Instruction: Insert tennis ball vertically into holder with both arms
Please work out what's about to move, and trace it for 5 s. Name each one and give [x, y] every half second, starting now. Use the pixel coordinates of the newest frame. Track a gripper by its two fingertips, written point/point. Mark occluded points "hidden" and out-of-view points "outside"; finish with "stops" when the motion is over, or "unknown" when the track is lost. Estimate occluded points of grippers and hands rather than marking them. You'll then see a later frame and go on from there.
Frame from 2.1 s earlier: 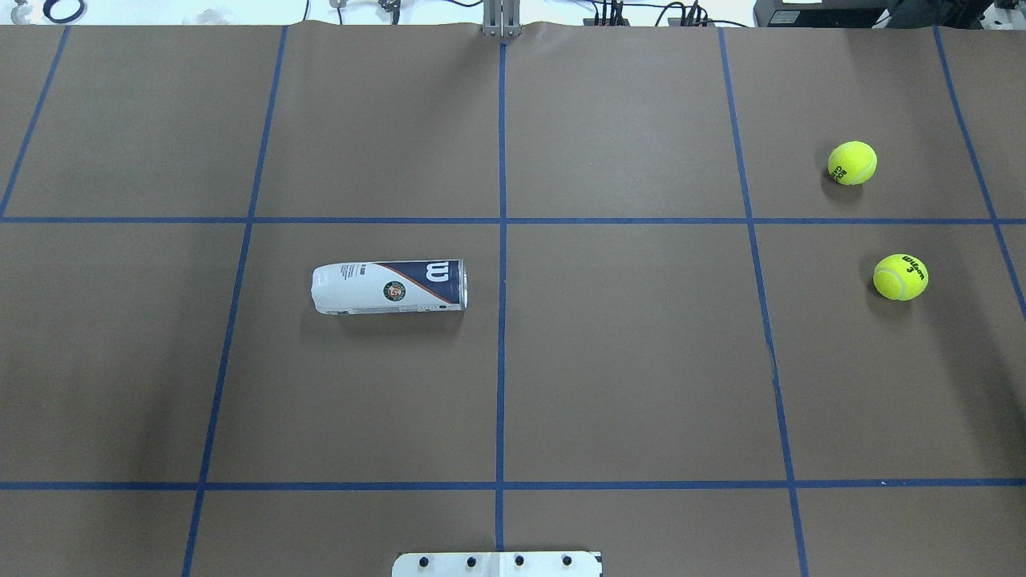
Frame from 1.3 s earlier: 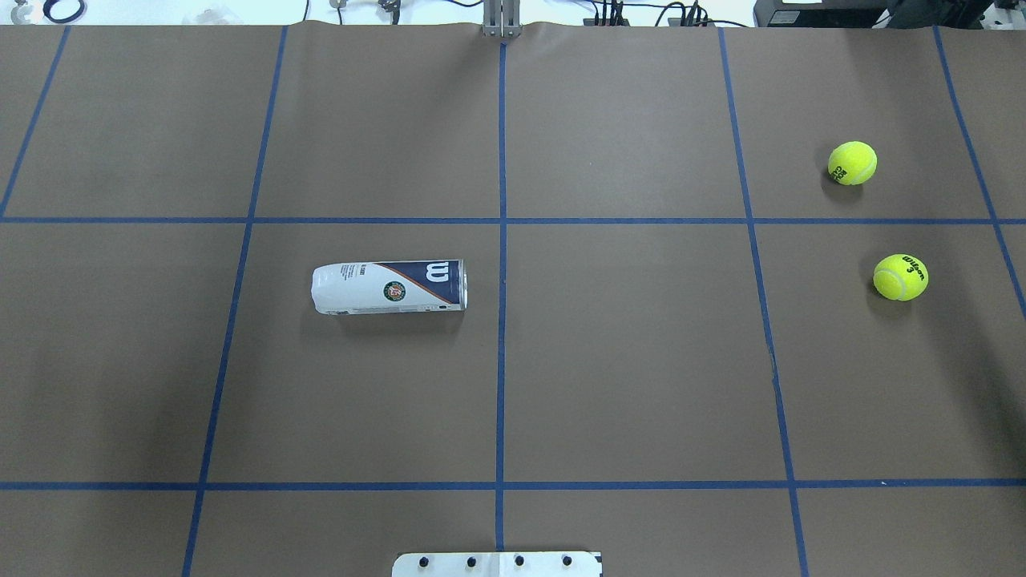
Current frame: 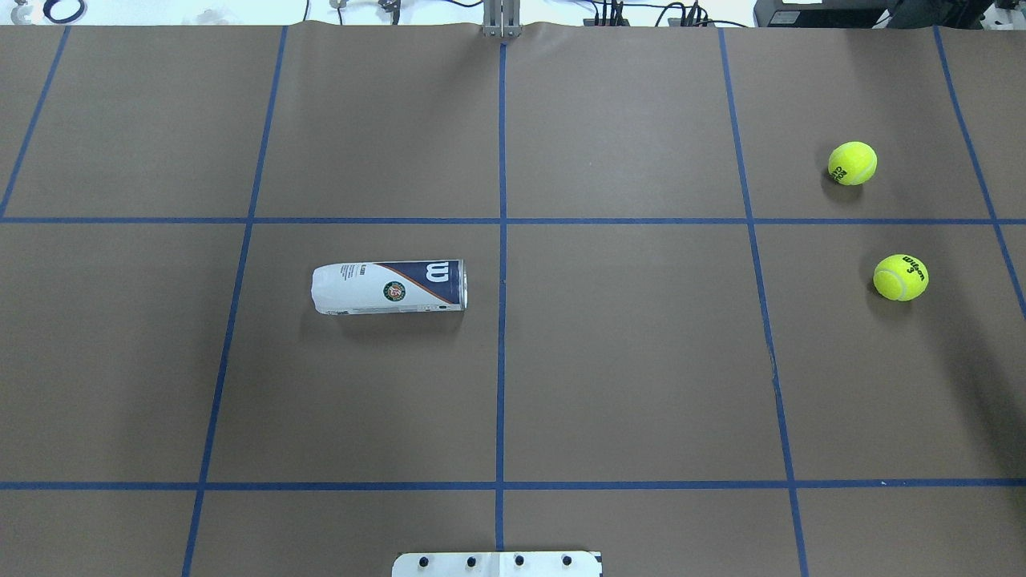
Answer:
white and blue tennis ball can: [390, 287] [390, 287] [390, 287] [390, 287] [390, 287] [390, 289] [390, 293] [391, 298] [391, 297] [399, 270] [408, 231]
robot's left gripper: outside/[14, 83] [230, 78]/[267, 127] [362, 156]/[381, 213] [421, 193]/[428, 252] [442, 221]/[445, 278] [441, 243]/[443, 298] [440, 256]/[441, 309] [437, 262]/[441, 314] [439, 261]/[447, 313] [442, 262]/[449, 304] [455, 196]/[463, 235]

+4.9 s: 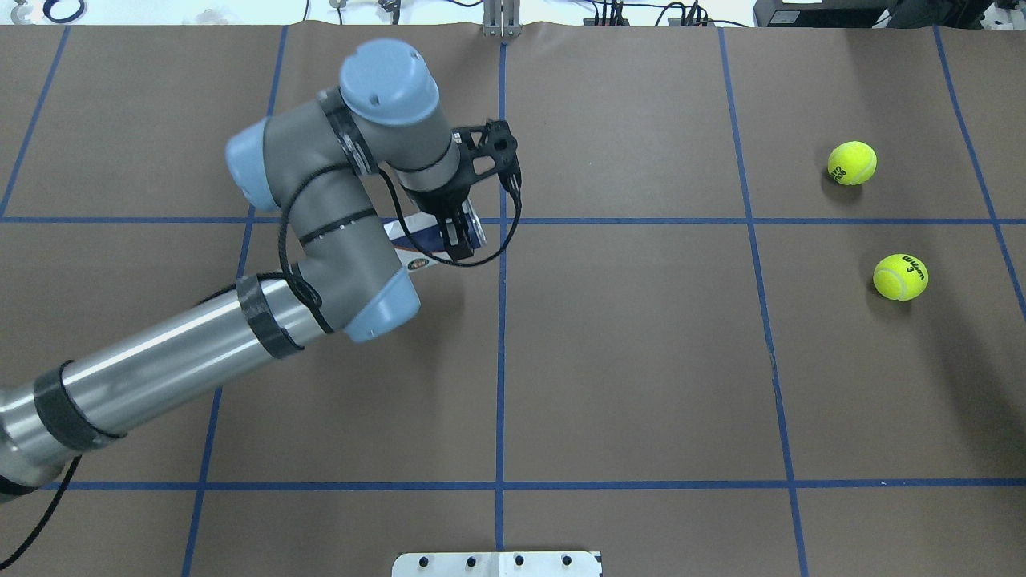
white and blue tennis ball can: [407, 245] [417, 170] [449, 139] [487, 160] [521, 180] [493, 192] [484, 197] [485, 201] stops
robot's left gripper: [454, 214]/[462, 253] [461, 119]/[472, 159] [489, 79]/[505, 120] [526, 87]/[548, 131] [515, 122]/[544, 167] [486, 137]/[514, 180] [480, 141]/[509, 182] [482, 145]/[510, 186] stops
robot's right gripper: outside outside outside outside [1019, 143]/outside [1001, 133]/outside [930, 157]/[991, 153] [900, 190]/[962, 185] [894, 231]/[952, 228] [885, 256]/[942, 251] [874, 272]/[930, 266]

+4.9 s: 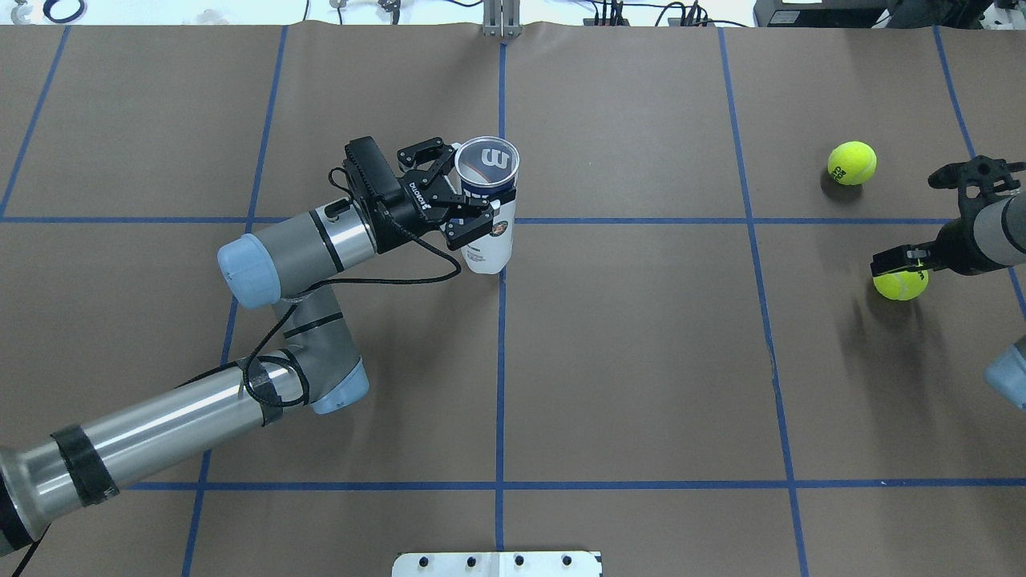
white and blue tennis ball can: [487, 205] [489, 207] [491, 209] [493, 214] [495, 223] stops
yellow tennis ball: [899, 277] [904, 277] [883, 260] [841, 221] [779, 159] [706, 114] [598, 127] [514, 155] [506, 171] hidden hidden
robot's left gripper: [484, 148]/[512, 189] [486, 150]/[514, 192] [487, 153]/[515, 195] [493, 165]/[520, 209] [498, 178]/[522, 225] stops
robot's right gripper: [876, 269]/[932, 263] [880, 281]/[930, 274] [858, 267]/[896, 262] [830, 209]/[868, 207] [778, 146]/[821, 147] [675, 107]/[723, 115] [559, 109]/[613, 123] [487, 153]/[541, 164] [476, 176]/[529, 186] [473, 174]/[544, 187] [481, 173]/[558, 185]

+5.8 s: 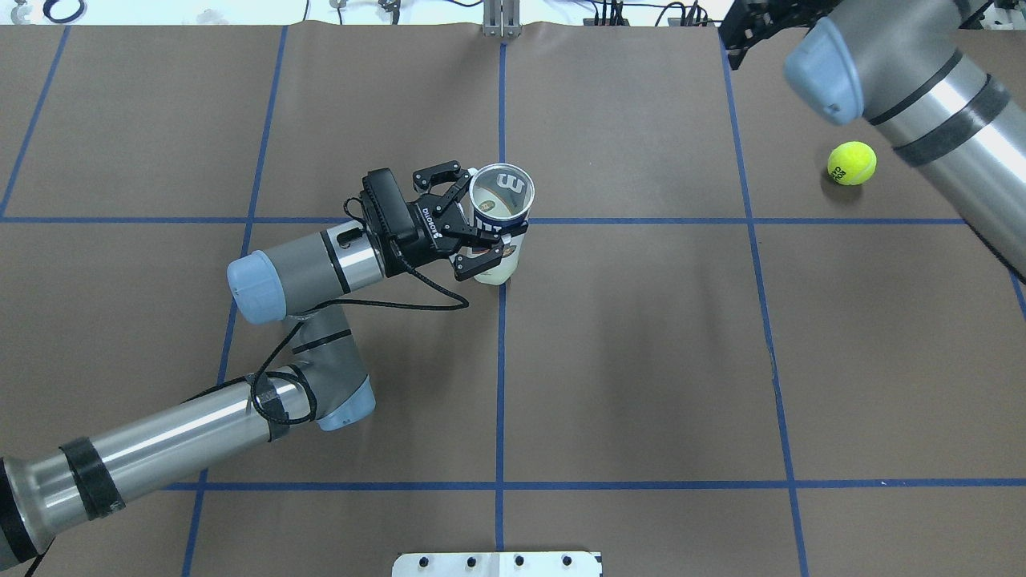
robot's left gripper: [500, 175]/[525, 222] [500, 173]/[524, 220] [500, 171]/[524, 219] [500, 172]/[525, 219] [500, 172]/[525, 219] [495, 169]/[522, 222] [489, 165]/[519, 222] [488, 158]/[519, 216] [477, 141]/[510, 198] [435, 112]/[468, 166] [409, 94]/[442, 146]
robot's right gripper: [736, 65]/[802, 53] [840, 50]/[893, 37] [844, 78]/[895, 68] [827, 140]/[878, 129] [829, 162]/[880, 148] [829, 165]/[880, 151] [827, 164]/[879, 150] [826, 164]/[877, 149] [828, 165]/[879, 151] [832, 175]/[878, 162] [827, 172]/[863, 161]

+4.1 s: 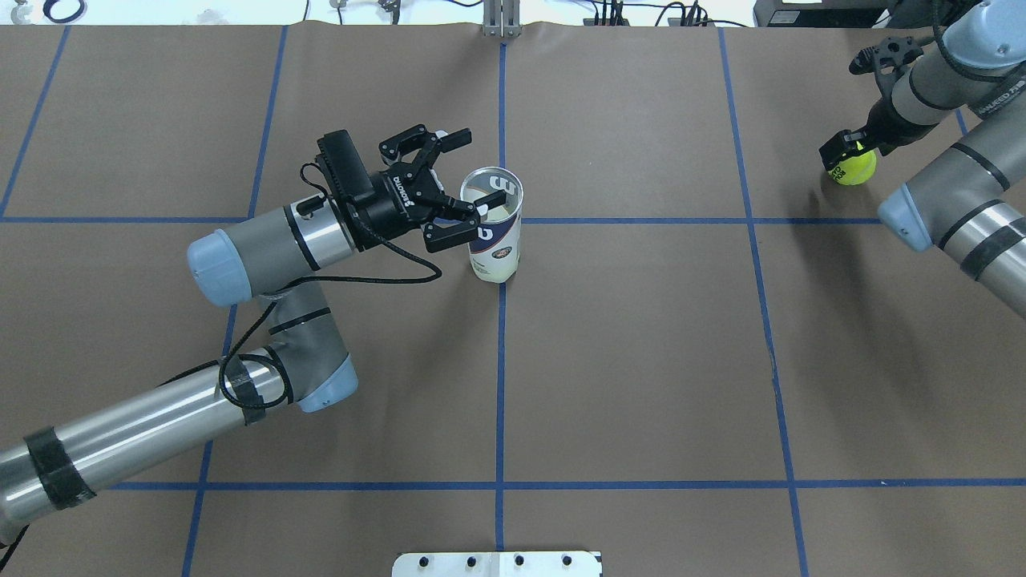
yellow tennis ball: [851, 163] [853, 163] [836, 150] [805, 130] [735, 113] [657, 103] [564, 137] [513, 168] [487, 184] [487, 204] [488, 223]
robot's left gripper: [472, 137]/[505, 193] [433, 110]/[466, 164] [403, 90]/[436, 142] [357, 83]/[390, 129] [330, 87]/[367, 127] [323, 96]/[360, 135] [316, 106]/[354, 143] [325, 102]/[363, 140] stops
robot's right gripper: [828, 165]/[879, 151] [832, 177]/[877, 164] [823, 168]/[858, 158] [785, 144]/[822, 139] [731, 118]/[774, 119] [623, 110]/[673, 118] [533, 139]/[587, 148] [479, 182]/[531, 188] [467, 192]/[519, 197] [454, 188]/[529, 195] [457, 186]/[532, 192]

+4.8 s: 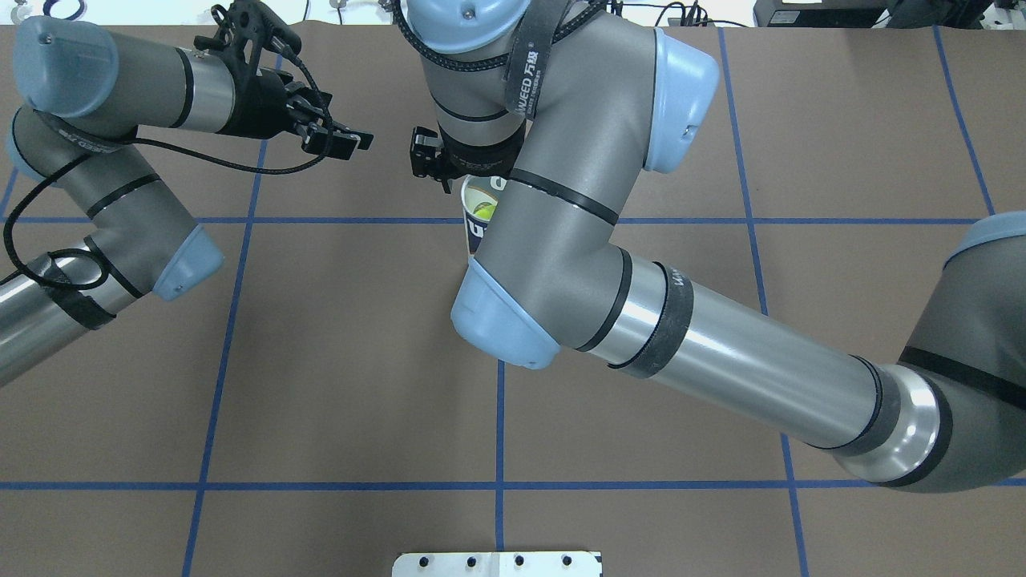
robot's left gripper: [330, 102]/[367, 140] [326, 106]/[366, 140] [268, 91]/[317, 113] [118, 50]/[175, 80] outside/[3, 76] outside outside outside outside outside outside
robot's right gripper: [454, 189]/[529, 196] [489, 160]/[563, 163] [635, 88]/[705, 85] [796, 56]/[861, 48] [926, 69]/[991, 61] [1010, 102]/outside outside outside outside outside outside

